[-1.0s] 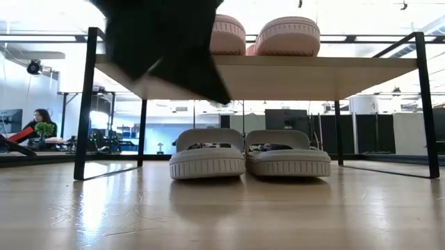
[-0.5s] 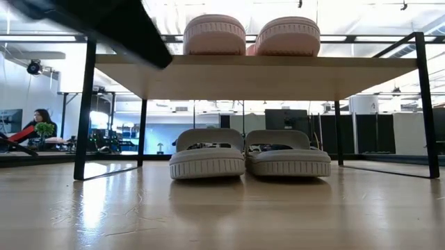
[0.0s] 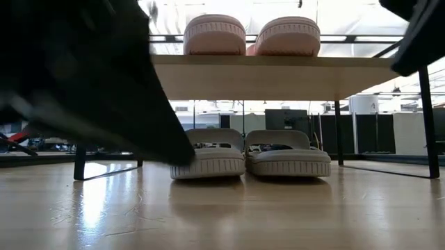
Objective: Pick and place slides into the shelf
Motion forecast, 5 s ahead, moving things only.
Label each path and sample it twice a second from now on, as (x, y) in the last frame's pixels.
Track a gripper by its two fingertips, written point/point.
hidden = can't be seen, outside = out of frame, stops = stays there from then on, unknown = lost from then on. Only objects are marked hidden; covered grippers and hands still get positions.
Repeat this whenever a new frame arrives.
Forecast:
left gripper: (186, 165)/(193, 157) (225, 174)/(229, 167) (220, 173)/(225, 167) (220, 172)/(225, 166) outside outside outside outside (134, 13)/(133, 10) (113, 1)/(111, 0) outside
right gripper: (403, 75)/(392, 67) (396, 72)/(386, 65) (394, 72)/(384, 65) (396, 72)/(386, 64) outside outside outside outside (360, 17)/(360, 13) (395, 26)/(394, 22) outside

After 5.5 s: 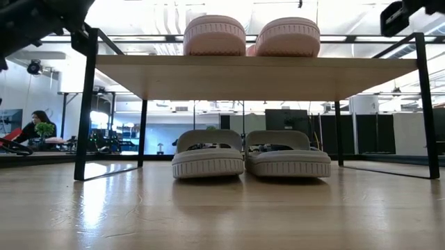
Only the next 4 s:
left gripper: outside outside (117, 23)/(116, 19) (109, 31)/(108, 26) (111, 44)/(109, 40) (112, 53)/(111, 49) stops
right gripper: outside outside (366, 13)/(367, 9) (361, 28)/(362, 23) (359, 40)/(360, 36) (357, 47)/(358, 43) stops

